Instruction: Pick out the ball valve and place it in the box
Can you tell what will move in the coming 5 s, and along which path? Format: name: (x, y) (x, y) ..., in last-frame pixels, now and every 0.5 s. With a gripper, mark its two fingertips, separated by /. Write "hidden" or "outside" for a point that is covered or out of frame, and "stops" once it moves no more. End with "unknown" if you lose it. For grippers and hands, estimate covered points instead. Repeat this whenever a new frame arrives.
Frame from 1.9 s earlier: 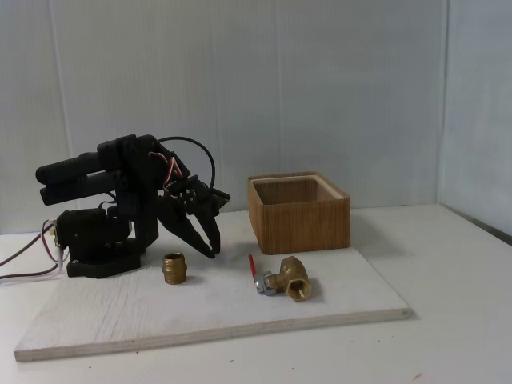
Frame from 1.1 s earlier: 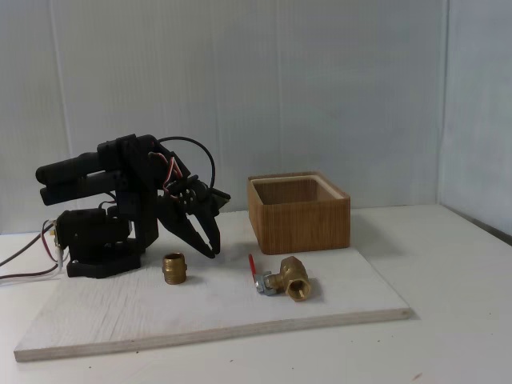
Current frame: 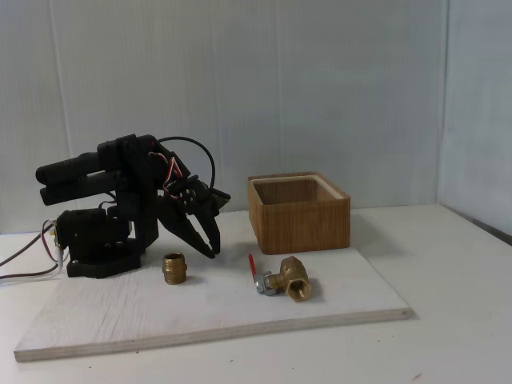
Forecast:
gripper: (212, 258)/(212, 258) (215, 256)/(215, 256) (209, 209)/(209, 208) (207, 154)/(207, 154) (220, 131)/(220, 131) (237, 161)/(238, 161) (247, 182)/(247, 182) (249, 184)/(252, 181) (243, 187)/(251, 179) (243, 217)/(252, 206) (246, 245)/(251, 231)

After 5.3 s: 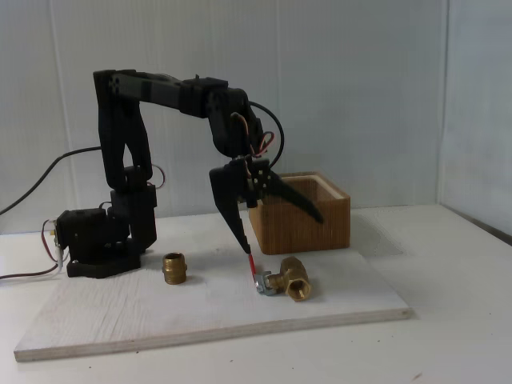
gripper: (252, 254)/(257, 241) (255, 260)/(259, 247) (252, 270)/(255, 254) (255, 285)/(257, 267) (255, 285)/(254, 267) (261, 300)/(260, 280) (260, 298)/(260, 277) (254, 295)/(254, 274) (259, 292)/(257, 272) stops

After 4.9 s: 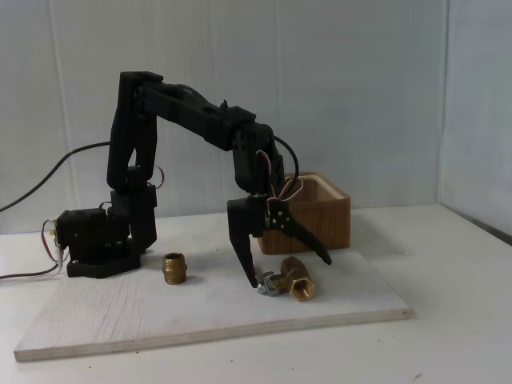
brass ball valve with red handle: (287, 279) (287, 279) (287, 279) (287, 279) (287, 279) (287, 279) (287, 280) (286, 280) (285, 274) (283, 263) (281, 253)
gripper: (259, 292)/(258, 271) (258, 293)/(257, 272) (255, 295)/(255, 274) (255, 295)/(255, 274) (258, 295)/(258, 275) (258, 295)/(258, 275) (256, 299)/(256, 284) (257, 299)/(256, 284) (258, 299)/(257, 284) (252, 281)/(250, 266) (251, 272)/(249, 257)

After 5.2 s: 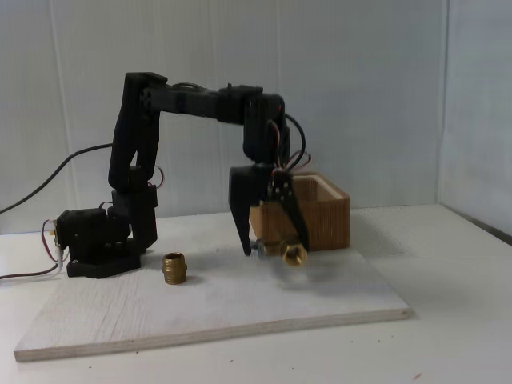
brass ball valve with red handle: (280, 249) (286, 223) (293, 197) (299, 170) (298, 163) (303, 169) (303, 171) (301, 176) (298, 184) (299, 195) (302, 201)
gripper: (254, 260)/(252, 246) (264, 225)/(261, 215) (273, 218)/(271, 209) (279, 188)/(276, 182) (284, 178)/(280, 173) (285, 184)/(281, 179) (288, 186)/(283, 181) (283, 192)/(279, 186) (283, 191)/(280, 186) (283, 211)/(281, 205) (284, 214)/(281, 208)

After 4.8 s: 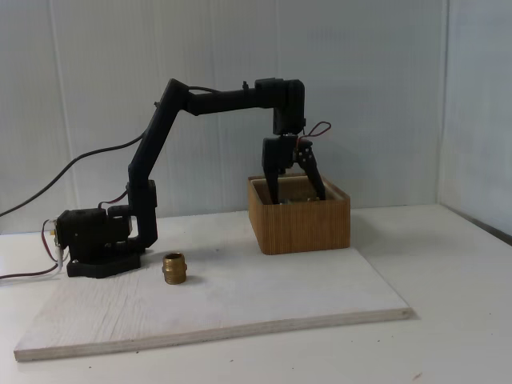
brass ball valve with red handle: (301, 202) (303, 201) (300, 216) (300, 222) (301, 222) hidden hidden hidden hidden hidden hidden
gripper: (284, 213)/(282, 207) (287, 214)/(285, 207) (283, 221)/(282, 215) (280, 233)/(279, 226) (282, 235)/(281, 228) (280, 236)/(279, 229) (274, 228)/(273, 222) (276, 222)/(275, 216) (278, 219)/(276, 212) (278, 215)/(276, 207) (279, 212)/(276, 204)

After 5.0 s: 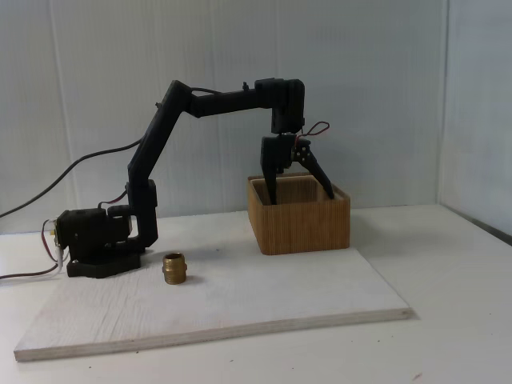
gripper: (279, 212)/(276, 204) (285, 182)/(282, 174) (284, 133)/(281, 126) (264, 104)/(264, 104) (214, 119)/(214, 119) (212, 166)/(212, 166) (227, 209)/(227, 209) (222, 245)/(222, 245) stops

